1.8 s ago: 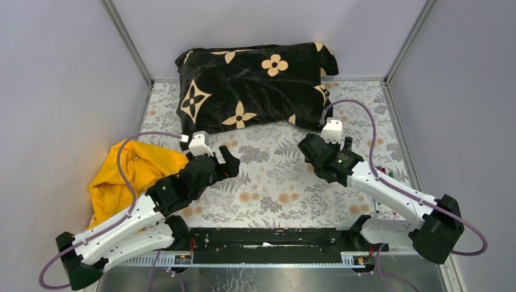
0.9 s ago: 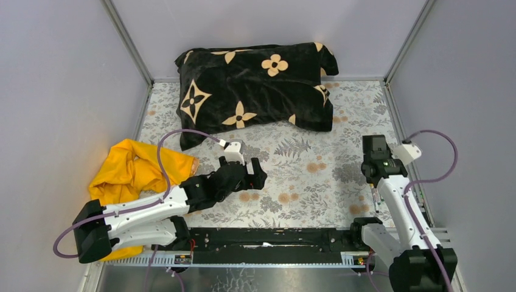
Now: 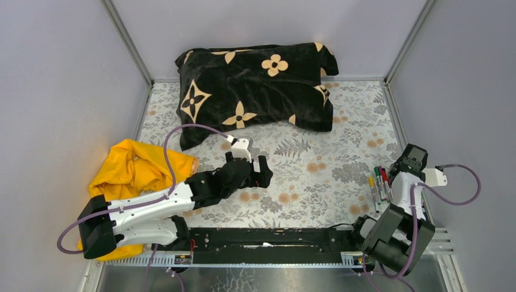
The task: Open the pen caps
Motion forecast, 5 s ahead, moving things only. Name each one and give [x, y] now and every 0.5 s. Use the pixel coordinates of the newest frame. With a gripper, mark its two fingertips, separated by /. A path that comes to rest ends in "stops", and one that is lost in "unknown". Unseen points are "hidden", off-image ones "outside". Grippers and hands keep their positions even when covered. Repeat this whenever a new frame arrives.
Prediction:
yellow-capped pen: [374, 194] [374, 194] [373, 194] [372, 194] [365, 193] [357, 193] [351, 193] [345, 192] [341, 193] [338, 193] [329, 194]
green-capped pen: [379, 185] [379, 185] [378, 185] [377, 185] [369, 184] [361, 183] [355, 182] [348, 181] [343, 182] [341, 182] [333, 182]
magenta-capped pen: [382, 187] [382, 187] [381, 187] [379, 187] [372, 185] [364, 184] [358, 183] [351, 182] [347, 182] [344, 182] [336, 181]
black-tipped pen: [385, 186] [385, 186] [383, 186] [382, 186] [375, 184] [367, 183] [360, 182] [354, 181] [349, 181] [346, 181] [338, 181]
red-capped pen: [388, 187] [388, 187] [387, 187] [385, 187] [378, 185] [370, 184] [363, 183] [357, 182] [352, 182] [349, 182] [341, 182]
magenta-capped pen: hidden hidden hidden [387, 195] [380, 194] [372, 192] [365, 191] [359, 189] [355, 189] [352, 189] [343, 188]
green-capped pen: hidden hidden hidden hidden [379, 185] [374, 184] [366, 182] [359, 180] [355, 180] [352, 180] [343, 179]
black pen cap: [382, 171] [382, 171] [382, 171] [380, 170] [373, 169] [365, 168] [357, 167] [349, 166] [343, 167] [341, 167] hidden
robot's left gripper: [250, 170]/[272, 173] [250, 169]/[271, 173] [249, 168]/[271, 171] [249, 169]/[270, 172] [248, 168]/[270, 171] [248, 168]/[269, 170] [245, 171]/[266, 173] [244, 176]/[264, 177] [244, 183]/[264, 185] [247, 188]/[266, 191] [247, 188]/[266, 191]
robot's right gripper: [399, 182]/[399, 182] [399, 191]/[399, 191] [396, 193]/[396, 193] [395, 189]/[395, 189] [387, 185]/[387, 185] [377, 183]/[377, 183] [372, 182]/[372, 182] [363, 178]/[363, 178] [358, 178]/[358, 178] [359, 184]/[359, 184] [351, 181]/[351, 181]

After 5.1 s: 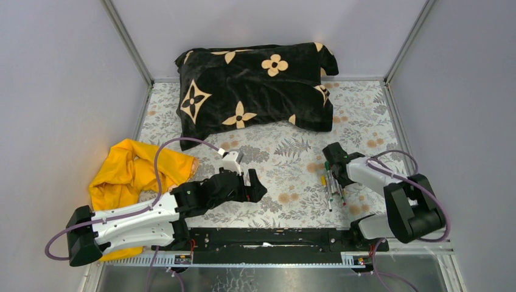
yellow-capped pen: [327, 194] [319, 195] [312, 198] [311, 199] [310, 199] [309, 200] [309, 200] [308, 202] stops
green-capped pen: [330, 182] [319, 184] [311, 186] [309, 187] [307, 188] [306, 189] [305, 189] [302, 191] [297, 192] stops
magenta-capped pen: [333, 181] [322, 183] [315, 185] [312, 185] [309, 186] [307, 186] [307, 187] [303, 188] [300, 190] stops
black-tipped pen: [335, 181] [326, 182] [318, 183] [315, 184] [312, 184] [310, 185] [310, 185] [308, 187] [305, 188] stops
red-capped pen: [338, 182] [328, 182] [320, 183] [318, 184] [316, 185] [314, 186] [314, 186] [312, 188] [309, 189] stops
magenta-capped pen: [340, 187] [331, 186] [323, 186] [321, 187] [320, 187] [318, 187] [318, 187] [316, 189] stops
green-capped pen: [340, 179] [330, 178] [321, 178] [318, 178] [314, 178] [312, 177] [312, 178] [309, 179] [304, 181] stops
black pen cap: hidden hidden hidden hidden hidden [300, 173] [300, 173] hidden hidden [289, 180] [289, 180]
robot's left gripper: [246, 188]/[266, 190] [243, 187]/[263, 189] [242, 189]/[261, 189] [241, 188]/[262, 189] [250, 187]/[271, 190] [281, 203]/[298, 214] [284, 199]/[302, 209] [280, 193]/[299, 202] [269, 192]/[288, 200] [257, 182]/[278, 188] [245, 169]/[268, 173]
robot's right gripper: [346, 178]/[346, 178] [333, 176]/[333, 176] [323, 176]/[323, 176] [314, 168]/[314, 168] [332, 161]/[333, 161] [333, 166]/[335, 167] [321, 172]/[322, 173] [311, 178]/[312, 179] [301, 178]/[302, 178] [299, 163]/[305, 165] [296, 159]/[318, 159]

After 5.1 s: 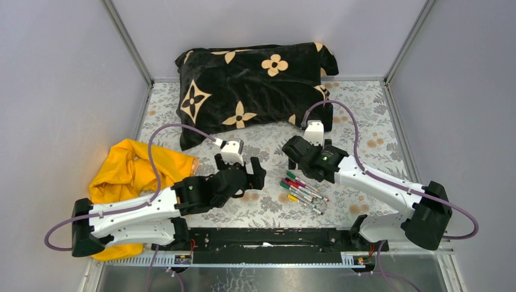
robot's right gripper: [297, 160]/[319, 160] [305, 186]/[328, 182] [302, 195]/[321, 187] [298, 196]/[317, 188] [301, 190]/[317, 184] [303, 193]/[315, 189] [307, 191]/[314, 189] [306, 193]/[312, 190] [307, 191]/[314, 189] [308, 186]/[314, 185] [304, 191]/[309, 189]

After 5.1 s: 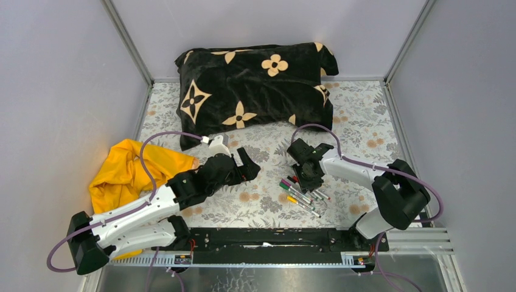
black-tipped pen: [302, 188] [302, 188] [302, 187] [303, 185] [301, 179] [291, 176] [281, 182] [277, 183] [273, 184] [269, 185] [267, 186]
black pen cap: [290, 178] [290, 178] [289, 177] hidden hidden hidden hidden hidden [267, 169] [263, 170] [261, 171]
robot's left gripper: [239, 172]/[259, 167] [238, 173]/[258, 168] [237, 171]/[257, 166] [238, 171]/[257, 166] [239, 172]/[258, 167] [254, 170]/[272, 165] [265, 171]/[279, 164] [261, 172]/[272, 165] [256, 173]/[267, 164] [259, 173]/[267, 166] [263, 170]/[266, 168]
robot's right gripper: [304, 192]/[310, 190] [304, 193]/[309, 191] [304, 191]/[309, 190] [304, 189]/[307, 189] [306, 187]/[306, 187] [289, 183]/[289, 183] [284, 188]/[284, 188] [279, 188]/[279, 188] [274, 187]/[274, 187] [268, 191]/[268, 191] [267, 192]/[267, 192]

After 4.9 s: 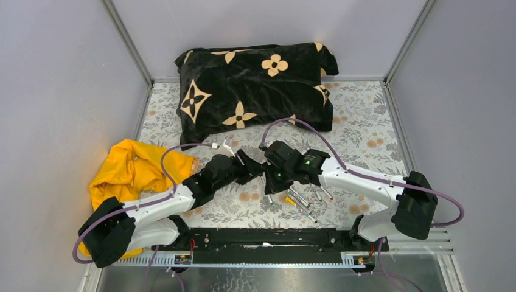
black-tipped pen: [267, 186] [267, 186] [268, 184] [266, 183] [269, 177] [289, 170] [309, 163] [299, 161] [288, 161] stops
black pen cap: [261, 171] [261, 171] [260, 169] [258, 168] [256, 165] hidden hidden [239, 160] stops
robot's left gripper: [261, 171]/[267, 167] [265, 169]/[265, 169] [264, 167]/[264, 167] [262, 167]/[262, 166] [254, 156]/[254, 155] [233, 151]/[234, 151] [229, 164]/[231, 163] [228, 164]/[236, 160] stops
robot's right gripper: [267, 192]/[267, 192] [267, 192]/[267, 192] [263, 190]/[268, 188] [261, 185]/[261, 185] [262, 186]/[263, 186] [279, 186]/[280, 186] [311, 163]/[311, 163] [301, 164]/[301, 164] [285, 165]/[286, 164] [283, 162]/[288, 161] [289, 156]/[296, 155]

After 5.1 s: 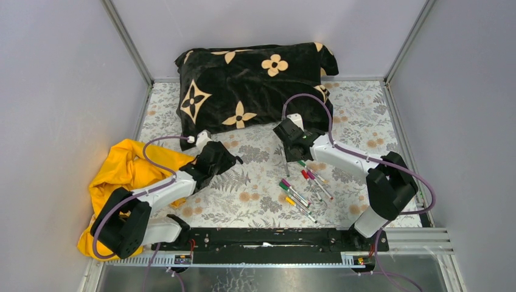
red-capped pen: [312, 186] [311, 187] [311, 188] [307, 190] [303, 192] stops
magenta-capped pen: [320, 185] [319, 186] [317, 188] [314, 189] [311, 191] stops
green-capped pen: [311, 171] [310, 171] [309, 171] [301, 171] [290, 172] [279, 173] [268, 182] [264, 178] stops
robot's left gripper: [227, 162]/[235, 158] [227, 163]/[234, 158] [227, 164]/[234, 159] [226, 165]/[236, 159] [233, 160]/[244, 153] [249, 163]/[259, 158] [253, 163]/[263, 157] [256, 162]/[263, 157] [259, 162]/[261, 161] stops
robot's right gripper: [292, 157]/[300, 155] [304, 167]/[312, 165] [306, 166]/[312, 164] [308, 165]/[309, 165] [303, 154]/[304, 154] [276, 169]/[277, 168] [265, 177]/[266, 176] [259, 172]/[260, 171] [259, 171]/[260, 171] [257, 171]/[263, 168] [265, 178]/[272, 175]

